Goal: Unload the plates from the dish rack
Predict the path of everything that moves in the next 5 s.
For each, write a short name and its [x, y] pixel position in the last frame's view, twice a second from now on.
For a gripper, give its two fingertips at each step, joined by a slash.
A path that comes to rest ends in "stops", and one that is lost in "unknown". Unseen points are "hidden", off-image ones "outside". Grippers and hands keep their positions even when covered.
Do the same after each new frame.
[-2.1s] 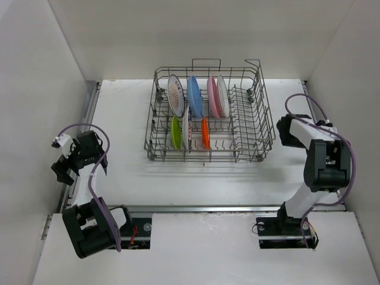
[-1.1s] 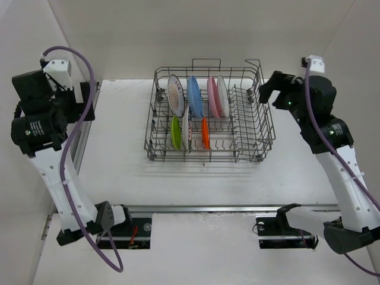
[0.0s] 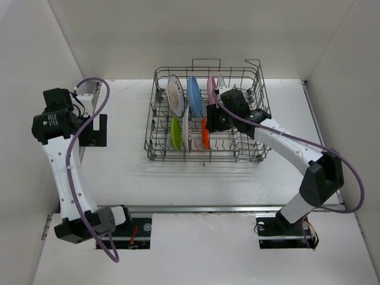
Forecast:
small orange plate: [205, 133] [206, 132] [197, 126] [181, 121] [177, 150] [165, 160] [156, 159] [146, 147] [135, 127] [125, 119] [123, 127]
robot's left gripper: [76, 143]/[104, 143] [82, 145]/[110, 144] [85, 144]/[112, 143] [110, 131]/[131, 132] [122, 135]/[138, 133] [128, 135]/[143, 138] [138, 145]/[143, 146] [131, 137]/[132, 137] [112, 120]/[114, 120] [109, 115]/[110, 114] [110, 127]/[111, 127]
robot's right gripper: [205, 127]/[215, 125] [201, 130]/[206, 129] [203, 126]/[204, 126] [177, 139]/[178, 138] [170, 162]/[171, 161] [160, 171]/[160, 170] [150, 171]/[151, 170] [147, 171]/[156, 158] [163, 123]/[185, 113] [181, 78]/[207, 69] [182, 102]/[199, 96]

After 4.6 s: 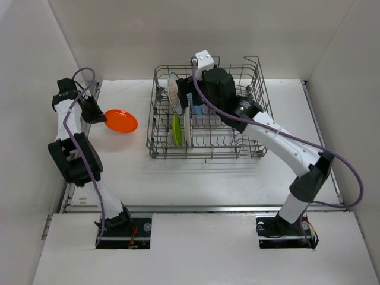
small orange plate: [121, 121] [123, 129] [124, 130] stops
white plate with teal rim: [188, 125] [188, 125] [188, 126] [189, 126] [183, 127] [177, 128] [183, 127] [188, 126] [195, 123] [203, 118] [199, 123]
small green plate: [177, 131] [177, 131] [178, 131] [179, 132] [173, 133] [166, 134] [171, 133] [175, 133] stops
blue plate: [195, 94] [195, 94] [195, 94] [195, 94] [192, 98] [189, 100] [190, 98] [192, 96] stops
grey wire dish rack: [211, 111] [211, 111] [212, 111] [213, 111] [208, 114] [202, 117] [206, 114] [209, 112] stops
robot's left gripper: [106, 119]/[107, 119] [110, 129]/[111, 128] [109, 138]/[115, 134] [96, 119]/[112, 113] [104, 117]/[122, 113] [110, 131]/[127, 127] [126, 138]/[141, 136] [138, 136]/[152, 135] [147, 138]/[155, 137] [145, 133]/[156, 132] [141, 106]/[157, 109]
robot's right gripper: [178, 92]/[199, 83] [180, 107]/[196, 102] [185, 120]/[194, 119] [184, 123]/[186, 123] [170, 130]/[176, 126] [171, 124]/[178, 120] [184, 115]/[190, 113] [187, 113]/[191, 112] [191, 97]/[194, 97] [199, 91]/[199, 91] [177, 132]/[177, 132]

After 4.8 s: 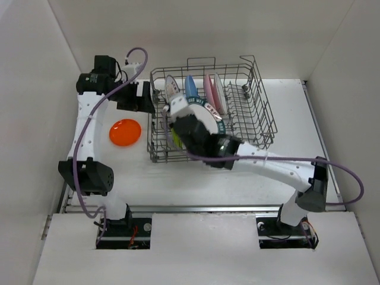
white plate with teal rim: [202, 121] [195, 125] [188, 130] [179, 133] [153, 125] [115, 132] [123, 168] [131, 170] stops
robot's left gripper: [139, 110]/[155, 111] [149, 121]/[164, 122] [162, 130]/[166, 130] [164, 129]/[165, 129] [139, 120]/[139, 120] [99, 131]/[101, 131] [108, 164]/[110, 163] [113, 164]/[117, 163] [108, 162]/[117, 161] [103, 138]/[113, 139] [105, 128]/[116, 129]
robot's right gripper: [186, 117]/[186, 117] [170, 140]/[170, 140] [160, 141]/[160, 141] [154, 146]/[162, 139] [154, 144]/[170, 131] [175, 100]/[200, 91] [171, 121]/[193, 110] [167, 118]/[189, 112] [170, 131]/[182, 129] [173, 130]/[173, 130] [175, 128]/[176, 128]

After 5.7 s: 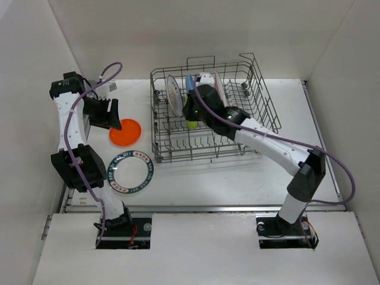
small green plate: [191, 112] [181, 119] [173, 125] [169, 129] [161, 124] [129, 126] [123, 129] [126, 131] stops
robot's left gripper: [111, 128]/[121, 128] [115, 119]/[127, 120] [135, 103]/[150, 108] [156, 117]/[161, 119] [150, 113]/[151, 113] [103, 118]/[104, 117] [108, 124]/[109, 124] [113, 129]/[114, 128] [109, 131]/[119, 127] [110, 134]/[123, 132] [106, 129]/[120, 127]
robot's right gripper: [183, 110]/[184, 110] [175, 113]/[176, 112] [162, 145]/[162, 144] [160, 144]/[160, 143] [155, 147]/[167, 135] [161, 129]/[184, 121] [178, 121]/[202, 116] [177, 119]/[201, 114] [165, 95]/[187, 91] [164, 89]/[176, 87] [170, 103]/[171, 103]

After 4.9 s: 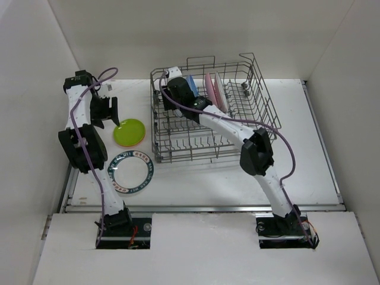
white plate with orange sunburst: [175, 96] [174, 93] [181, 51] [128, 132] [131, 157] [130, 170] [130, 171] [132, 168] stops
robot's left gripper: [105, 127]/[119, 125] [107, 130]/[121, 127] [108, 129]/[121, 125] [68, 126]/[86, 117] [61, 128]/[81, 119] [61, 128]/[82, 119] [62, 127]/[82, 119] [60, 128]/[81, 120] [62, 135]/[86, 127] [62, 137]/[84, 128] [61, 138]/[83, 128]
robot's right gripper: [165, 101]/[174, 99] [171, 98]/[172, 97] [175, 66]/[176, 66] [131, 154]/[131, 153] [134, 173]/[134, 172] [131, 180]/[136, 165] [127, 182]/[133, 164] [135, 160]/[146, 142] [167, 95]/[186, 87] [183, 95]/[195, 91] [185, 95]/[186, 94]

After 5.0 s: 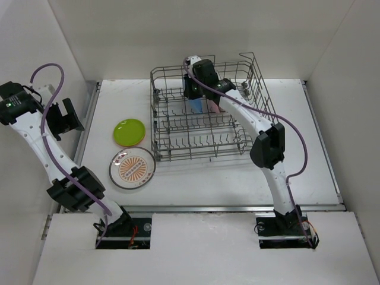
blue plate: [192, 93] [212, 56] [263, 65] [316, 99] [305, 119] [294, 132] stops
robot's left gripper: [61, 138]/[83, 128] [62, 118]/[82, 111] [111, 110]/[127, 110] [142, 118]/[157, 116] [154, 127]/[160, 126] [154, 120]/[157, 120] [149, 115]/[161, 115] [121, 100]/[140, 99] [116, 114]/[135, 112] [117, 114]/[136, 111] [131, 119]/[149, 117]
robot's right gripper: [185, 95]/[186, 94] [194, 62]/[195, 62] [238, 53]/[239, 53] [299, 90]/[300, 90] [288, 116]/[289, 116] [278, 117]/[284, 121] [266, 84]/[281, 90] [203, 71]/[212, 70] [201, 87]/[206, 86] [202, 86]/[210, 84] [203, 87]/[213, 85]

